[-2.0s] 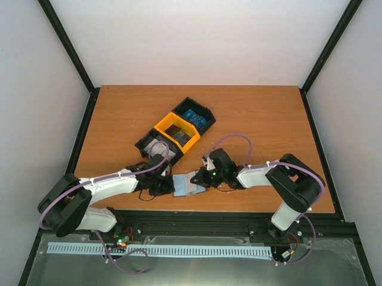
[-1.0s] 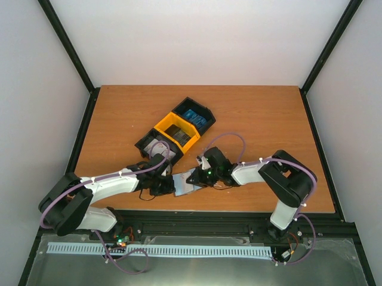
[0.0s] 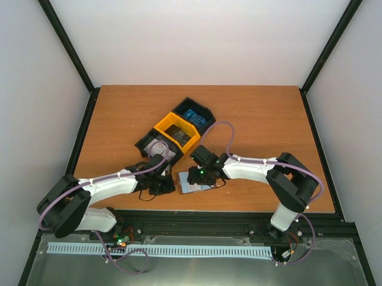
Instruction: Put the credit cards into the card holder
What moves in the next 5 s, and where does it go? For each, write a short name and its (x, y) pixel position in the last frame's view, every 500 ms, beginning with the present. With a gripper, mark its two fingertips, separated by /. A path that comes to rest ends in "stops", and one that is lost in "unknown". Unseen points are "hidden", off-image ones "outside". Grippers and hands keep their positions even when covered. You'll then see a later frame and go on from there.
robot's left gripper: (172, 190)/(175, 189) (172, 187)/(175, 186) (173, 187)/(179, 186) (175, 188)/(179, 187) (175, 187)/(180, 186) (168, 175)/(178, 173) (172, 159)/(183, 158) (169, 154)/(180, 150) (173, 120)/(180, 120) (176, 128)/(183, 129) (174, 137)/(180, 139)
robot's right gripper: (188, 180)/(199, 181) (191, 179)/(204, 178) (191, 180)/(202, 179) (186, 182)/(197, 181) (183, 183)/(193, 182) (199, 157)/(212, 158) (206, 165)/(218, 163) (214, 176)/(223, 174) (220, 163)/(230, 162) (218, 149)/(227, 149) (217, 148)/(226, 149)

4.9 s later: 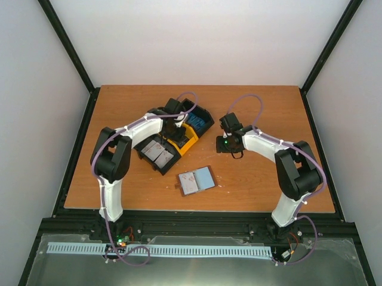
joined black and yellow card bins: (175, 136) (165, 145) (166, 145) (166, 145) (165, 145) (164, 144) (163, 144) (161, 143) stops
robot's left gripper: (175, 136)/(181, 138) (162, 145)/(168, 148) (159, 140)/(165, 143) (161, 137)/(166, 141) (161, 137)/(165, 141) (160, 137)/(163, 140) (156, 137)/(158, 139) stops

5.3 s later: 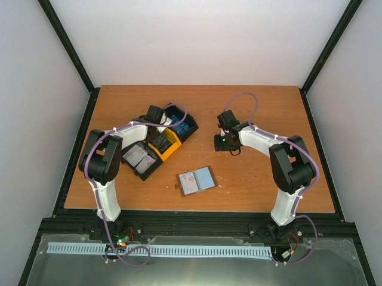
joined black and yellow card bins: (159, 141) (157, 139) (156, 139) (156, 139) (156, 139) (155, 138) (152, 136) (150, 135) (149, 135) (147, 133) (145, 132)
black credit card: (158, 139) (156, 137) (154, 134) (154, 135) (155, 136) (154, 135) (150, 132) (147, 129) (144, 127) (141, 123) (139, 124)
robot's left gripper: (153, 135)/(156, 137) (151, 133)/(153, 134) (147, 125)/(149, 126) (150, 128)/(155, 131) (150, 133)/(154, 136) (149, 132)/(151, 134) (146, 129)/(148, 130) (141, 125)/(142, 126) (140, 125)/(141, 125) (135, 123)/(138, 124) (133, 125)/(136, 125)

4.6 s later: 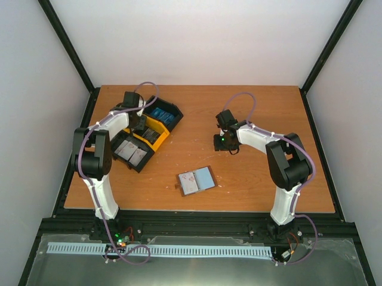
joined black and yellow card bins: (147, 133) (144, 132) (142, 131) (141, 131) (141, 131) (143, 135) (146, 138) (148, 142) (158, 150) stops
black credit card: (140, 123) (138, 124) (136, 124) (136, 123) (140, 126) (151, 136) (155, 141) (159, 146) (169, 155) (165, 145) (159, 144)
robot's left gripper: (134, 123)/(138, 123) (134, 127)/(136, 127) (134, 126)/(134, 126) (130, 124)/(134, 125) (140, 128)/(146, 128) (152, 139)/(157, 140) (154, 146)/(162, 147) (156, 147)/(163, 148) (170, 157)/(178, 160) (159, 142)/(169, 147) (149, 143)/(158, 147)
robot's right gripper: (216, 147)/(225, 147) (216, 147)/(225, 147) (215, 148)/(224, 147) (215, 148)/(224, 148) (214, 148)/(223, 148) (214, 151)/(223, 151) (214, 153)/(223, 153) (214, 154)/(223, 154) (214, 154)/(223, 154) (215, 154)/(224, 155) (200, 141)/(214, 141)

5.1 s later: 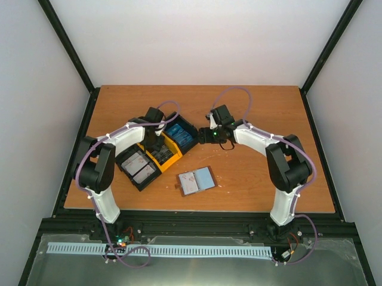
robot's left gripper: (150, 143)/(159, 146) (152, 143)/(158, 145) (152, 144)/(158, 146) (150, 141)/(154, 143) (149, 141)/(156, 144) (150, 141)/(157, 145) (146, 139)/(149, 141) (146, 139)/(153, 143) stops

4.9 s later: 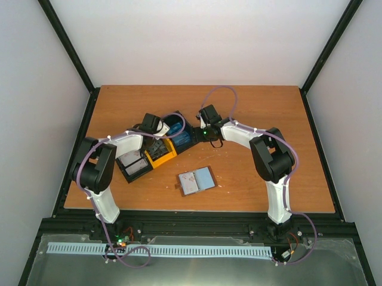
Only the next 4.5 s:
joined black and yellow card bins: (156, 146) (157, 144) (157, 142) (157, 142) (157, 142) (157, 142) (158, 141) (171, 138) (188, 135) (206, 132)
black credit card: (153, 146) (154, 143) (154, 142) (150, 138) (140, 131) (122, 144) (120, 144) (134, 136) (152, 126) (170, 116)
robot's left gripper: (148, 138)/(154, 143) (149, 134)/(154, 139) (148, 132)/(150, 135) (148, 125)/(156, 131) (134, 119)/(151, 119) (107, 150)/(121, 141) (114, 153)/(122, 147) (125, 134)/(131, 132) (158, 115)/(163, 115) (182, 112)/(186, 113)
robot's right gripper: (191, 138)/(204, 137) (192, 138)/(205, 137) (192, 138)/(205, 137) (192, 138)/(205, 137) (194, 138)/(207, 137) (193, 132)/(207, 130) (192, 121)/(205, 119) (199, 119)/(213, 118) (205, 121)/(218, 118) (226, 132)/(237, 129)

